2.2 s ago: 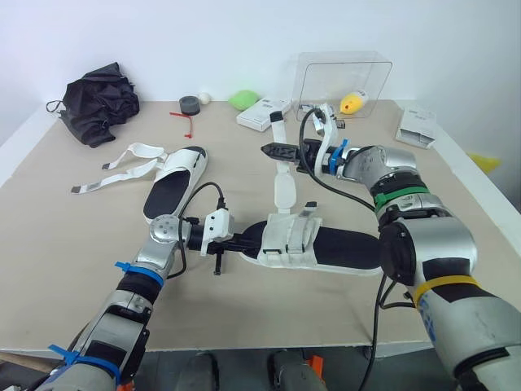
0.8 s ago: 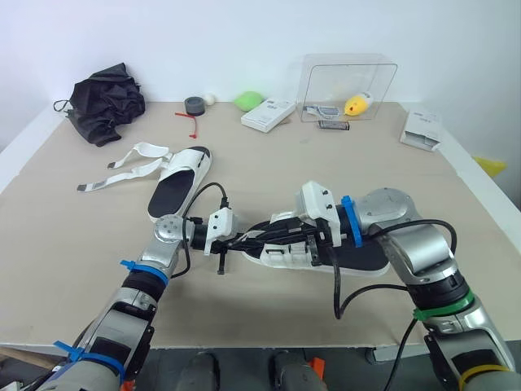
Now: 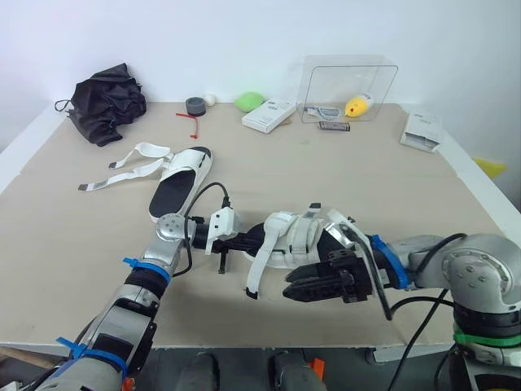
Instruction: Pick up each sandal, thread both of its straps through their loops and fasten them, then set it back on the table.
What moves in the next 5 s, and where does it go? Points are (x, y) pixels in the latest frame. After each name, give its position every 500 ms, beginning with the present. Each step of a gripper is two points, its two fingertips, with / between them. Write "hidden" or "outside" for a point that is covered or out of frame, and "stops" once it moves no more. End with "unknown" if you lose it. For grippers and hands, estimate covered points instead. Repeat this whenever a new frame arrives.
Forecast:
right gripper: (282, 293)/(285, 279) (261, 275)/(264, 271) (246, 267)/(248, 265) (256, 249)/(259, 248) (267, 231)/(270, 232) (273, 221)/(275, 223) (271, 225)/(273, 226) (269, 228)/(271, 229) (269, 237)/(271, 237) (269, 242)/(272, 242) (272, 243)/(274, 243)

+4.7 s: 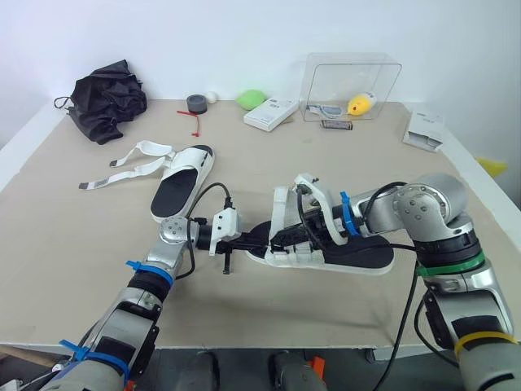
right gripper: (269, 242)/(272, 242) (274, 244)/(276, 244) (270, 238)/(273, 238) (267, 232)/(269, 232) (266, 232)/(269, 230) (271, 241)/(275, 234) (275, 249)/(281, 239) (283, 258)/(288, 244) (285, 276)/(290, 261) (277, 281)/(283, 274) (269, 279)/(273, 275)

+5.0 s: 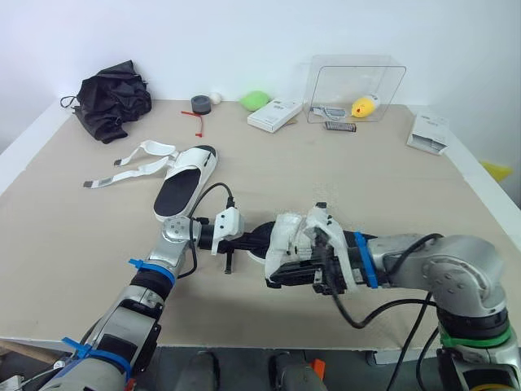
white and black sandal: (320, 248) (325, 255) (321, 248) (318, 242) (314, 235) (312, 233) (310, 233) (313, 231) (319, 227) (324, 224) (326, 221)
left gripper: (269, 244)/(269, 239) (270, 243)/(270, 239) (270, 243)/(270, 239) (270, 244)/(270, 240) (269, 244)/(269, 240) (269, 245)/(269, 241) (271, 247)/(271, 243) (273, 247)/(273, 243) (273, 237)/(273, 233) (273, 227)/(273, 223) (263, 222)/(263, 218)
right gripper: (269, 279)/(273, 275) (261, 213)/(265, 213) (265, 213)/(268, 213) (268, 212)/(272, 213) (272, 211)/(275, 213) (261, 210)/(265, 211) (265, 213)/(268, 207) (275, 213)/(278, 200) (296, 214)/(301, 203) (316, 215)/(325, 206) (329, 227)/(338, 217)

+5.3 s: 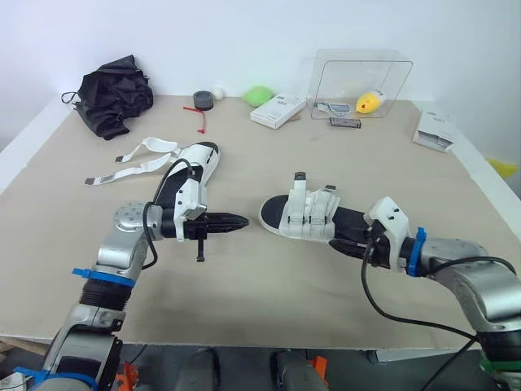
white and black sandal: (325, 221) (319, 209) (368, 181) (383, 179) (387, 181) (387, 181) (390, 182) (393, 183) (393, 184) (388, 183) (384, 182)
white and black sandal: (185, 178) (185, 178) (185, 178) (183, 178) (184, 178) (185, 178) (195, 178) (205, 178) (224, 192) (254, 228) (256, 234)
left gripper: (249, 223)/(249, 220) (227, 221)/(227, 218) (221, 200)/(221, 197) (235, 204)/(234, 201) (215, 185)/(213, 182) (198, 188)/(193, 185) (211, 182)/(207, 179) (225, 176)/(220, 174) (242, 193)/(238, 190) (263, 243)/(262, 239) (265, 252)/(264, 249)
right gripper: (329, 243)/(337, 230) (308, 220)/(316, 213) (355, 179)/(363, 173) (359, 176)/(369, 171) (366, 208)/(389, 195) (296, 219)/(317, 197) (297, 217)/(319, 197) (299, 215)/(322, 197) (306, 218)/(324, 204) (320, 227)/(324, 222) (305, 233)/(306, 229)

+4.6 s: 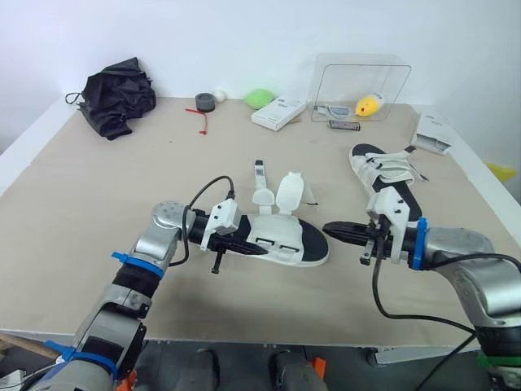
white and black sandal: (387, 182) (384, 182) (381, 181) (376, 181) (370, 181) (367, 181) (364, 180) stops
white and black sandal: (260, 235) (255, 233) (249, 232) (244, 234) (239, 235) (237, 234) (236, 234) stops
left gripper: (268, 253)/(266, 249) (265, 252)/(263, 249) (261, 252)/(260, 249) (255, 256)/(248, 244) (233, 243)/(235, 232) (237, 222)/(236, 215) (240, 201)/(237, 198) (247, 188)/(243, 185) (242, 185)/(239, 181) (245, 149)/(243, 147) (253, 205)/(253, 203)
right gripper: (322, 229)/(324, 226) (300, 234)/(301, 230) (278, 239)/(278, 235) (271, 239)/(271, 235) (266, 239)/(266, 235) (264, 239)/(264, 235) (261, 239)/(261, 235) stops

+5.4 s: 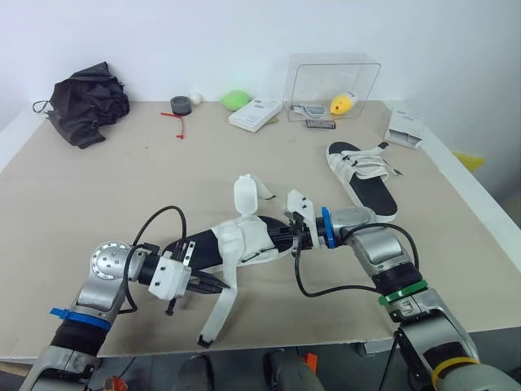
white and black sandal: (363, 178) (362, 179) (361, 179) (375, 182) (376, 183) (372, 183) (368, 181) (364, 179) stops
left gripper: (225, 291)/(230, 287) (208, 289)/(215, 271) (194, 292)/(203, 266) (217, 318)/(216, 288) (223, 300)/(217, 280) (230, 326)/(226, 317) (233, 286)/(230, 281) (235, 227)/(233, 224) (241, 236)/(239, 233) (248, 242)/(245, 239) (252, 243)/(249, 239)
right gripper: (258, 237)/(258, 233) (257, 237)/(257, 233) (256, 238)/(256, 234) (265, 243)/(265, 239) (266, 250)/(266, 246) (263, 252)/(263, 248) (261, 250)/(261, 246) (258, 248)/(258, 244) stops

